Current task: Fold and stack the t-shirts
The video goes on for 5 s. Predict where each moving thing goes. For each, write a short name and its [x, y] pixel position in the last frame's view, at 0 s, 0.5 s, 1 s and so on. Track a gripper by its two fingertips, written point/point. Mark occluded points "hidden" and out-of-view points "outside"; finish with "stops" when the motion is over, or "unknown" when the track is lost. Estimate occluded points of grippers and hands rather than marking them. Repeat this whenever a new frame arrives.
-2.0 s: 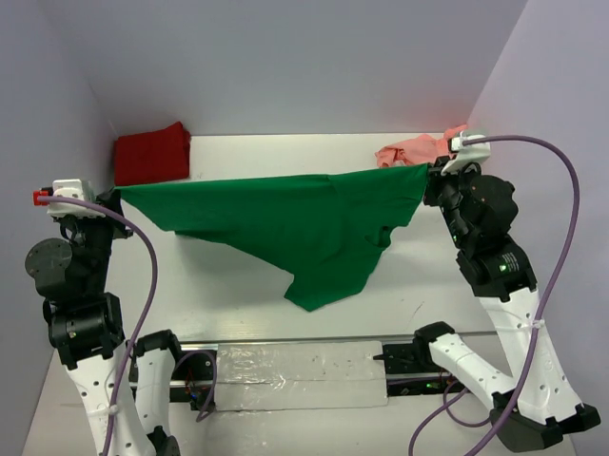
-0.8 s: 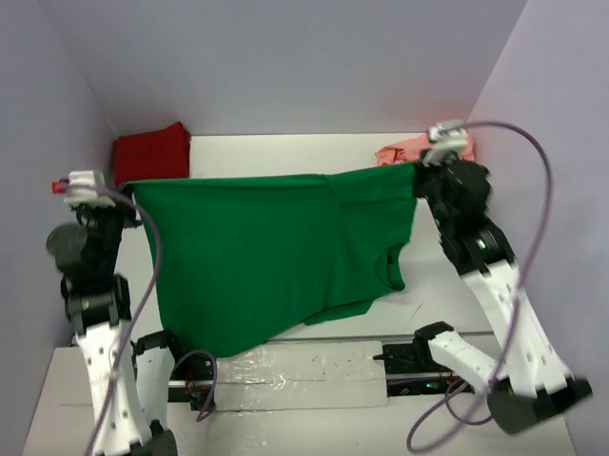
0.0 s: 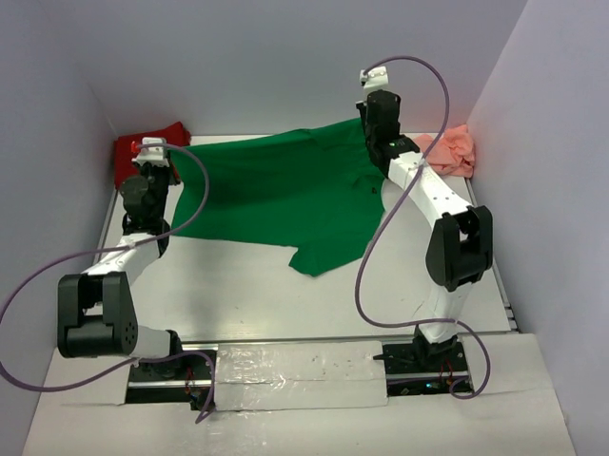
green t-shirt: [290, 193] [292, 195] [287, 194] [272, 206] [263, 242] [264, 284] [274, 297] [277, 291] [282, 268] [281, 247] [280, 226]
robot's left gripper: [167, 149]/[167, 149] [168, 153]/[168, 153] [181, 139]/[181, 139] [129, 155]/[129, 155] [94, 209]/[94, 209] [88, 261]/[88, 261] [92, 278]/[92, 278] [114, 256]/[114, 256] [137, 193]/[137, 193] [156, 181]/[156, 181] [162, 170]/[162, 170]
robot's right gripper: [378, 114]/[378, 114] [376, 115]/[376, 115] [366, 112]/[366, 112] [391, 151]/[391, 151] [437, 186]/[437, 186] [446, 213]/[446, 213] [468, 232]/[468, 232] [468, 240]/[468, 240] [439, 206]/[439, 206] [407, 187]/[407, 187] [393, 144]/[393, 144]

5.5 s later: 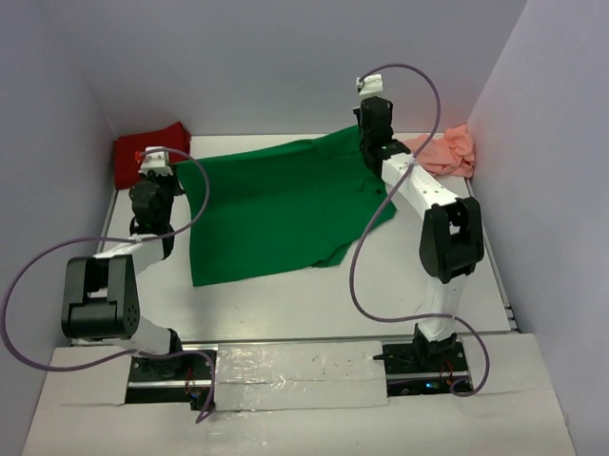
green t-shirt: [279, 207] [271, 212] [281, 168] [286, 168] [288, 186] [289, 202] [277, 215] [274, 212] [280, 200] [285, 199] [288, 192]
robot's left gripper: [173, 164]/[173, 164] [165, 166]/[165, 166] [86, 95]/[86, 95] [36, 81]/[36, 81] [7, 98]/[7, 98] outside [28, 160]/[28, 160] [78, 146]/[78, 146] [107, 163]/[107, 163] [151, 164]/[151, 164] [164, 137]/[164, 137]
robot's right gripper: [377, 119]/[377, 119] [375, 136]/[375, 136] [438, 91]/[438, 91] [485, 63]/[485, 63] [530, 75]/[530, 75] [577, 131]/[577, 131] [549, 127]/[549, 127] [439, 115]/[439, 115] [390, 128]/[390, 128] [381, 139]/[381, 139] [381, 120]/[381, 120]

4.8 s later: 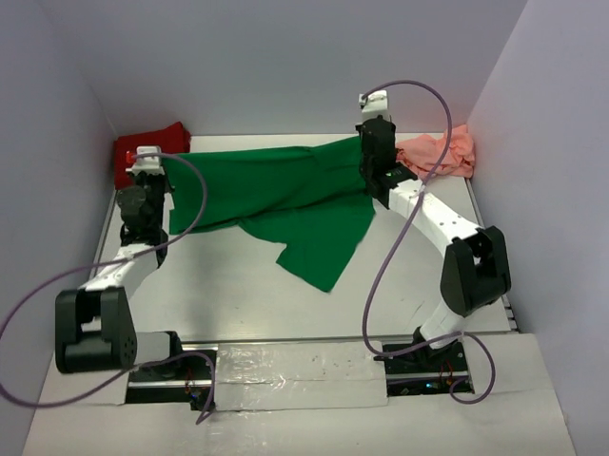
green t-shirt: [287, 198] [290, 185] [292, 172] [293, 173] [292, 177] [291, 181] [291, 182] [291, 182] [291, 191] [287, 208] [275, 230]
robot's left gripper: [158, 157]/[158, 157] [169, 107]/[169, 107] [182, 97]/[182, 97] [180, 106]/[207, 106] [166, 115]/[175, 115] [201, 168]/[201, 168] [219, 173]/[219, 173] [225, 186]/[225, 186] [227, 193]/[227, 193] [223, 245]/[223, 245] [215, 291]/[215, 291]
robot's right gripper: [384, 131]/[384, 131] [378, 99]/[378, 99] [378, 74]/[378, 74] [350, 102]/[376, 99] [355, 111]/[355, 111] [343, 164]/[343, 164] [333, 174]/[333, 174] [326, 195]/[326, 195] [325, 208]/[325, 208] [328, 202]/[328, 202] [333, 203]/[333, 203]

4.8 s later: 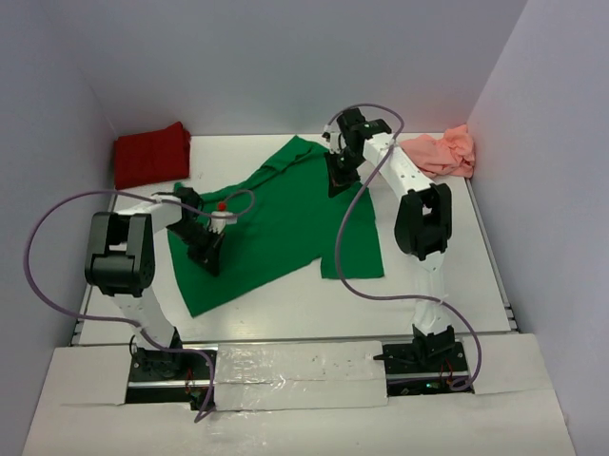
green t-shirt: [279, 225] [271, 235] [269, 237] [276, 244] [290, 255] [301, 264] stops
robot's left gripper: [218, 275]/[218, 275] [212, 272]/[227, 280] [178, 176]/[206, 180] [148, 171]/[179, 169] [155, 187]/[184, 187] [165, 193]/[192, 194] [181, 191]/[203, 193] stops
robot's right gripper: [330, 196]/[330, 196] [334, 213]/[334, 213] [318, 218]/[318, 218] [330, 229]/[330, 229] [357, 267]/[357, 267] [376, 272]/[376, 272] [340, 217]/[348, 212] [324, 210]/[332, 205] [320, 211]/[326, 206] [340, 198]/[345, 193] [361, 191]/[367, 186]

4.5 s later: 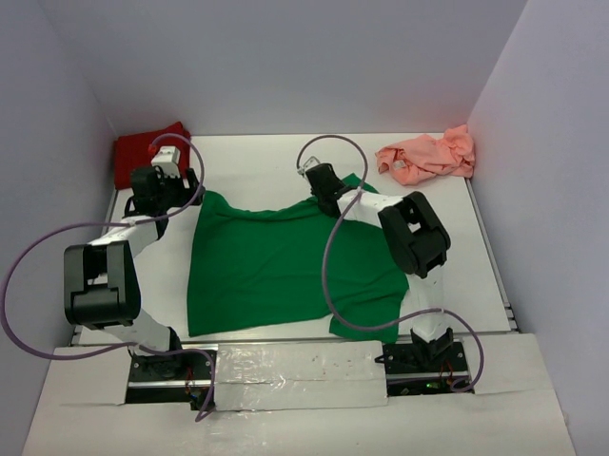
robot's left gripper: [182, 187]/[204, 188] [182, 188]/[204, 189] [182, 188]/[204, 189] [183, 188]/[204, 189] [184, 190]/[205, 192] [185, 193]/[206, 194] [188, 193]/[208, 194] [189, 192]/[209, 195] stops
robot's right gripper: [342, 198]/[348, 192] [362, 190]/[367, 186] [356, 181]/[361, 177] [364, 189]/[370, 186] [361, 199]/[367, 198] [365, 197]/[370, 195] [365, 194]/[370, 192] [363, 190]/[368, 188] [355, 192]/[360, 190] [348, 191]/[355, 187] [344, 179]/[352, 175]

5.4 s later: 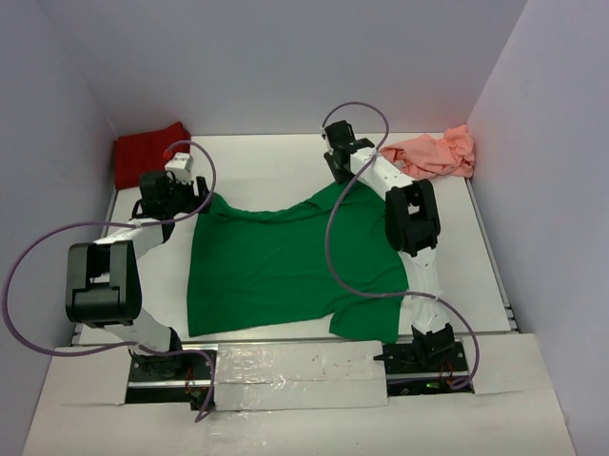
green t-shirt: [301, 264] [301, 264] [301, 264] [301, 264] [301, 264] [301, 264] [301, 264] [301, 259] [301, 251] [300, 248] [299, 246]
robot's left gripper: [194, 193]/[214, 196] [194, 193]/[214, 196] [194, 194]/[214, 197] [185, 196]/[203, 198] [191, 178]/[209, 177] [201, 193]/[216, 191] [209, 193]/[209, 193] [207, 189]/[207, 189] [204, 176]/[204, 176] [204, 173]/[204, 173] [200, 167]/[200, 167]
robot's right gripper: [343, 182]/[351, 178] [348, 191]/[353, 189] [351, 193]/[351, 193] [350, 193]/[350, 193] [350, 193]/[350, 193] [350, 193]/[350, 193] [350, 189]/[350, 189] [354, 184]/[354, 184] [360, 149]/[360, 149] [361, 144]/[361, 144] [363, 154]/[363, 154]

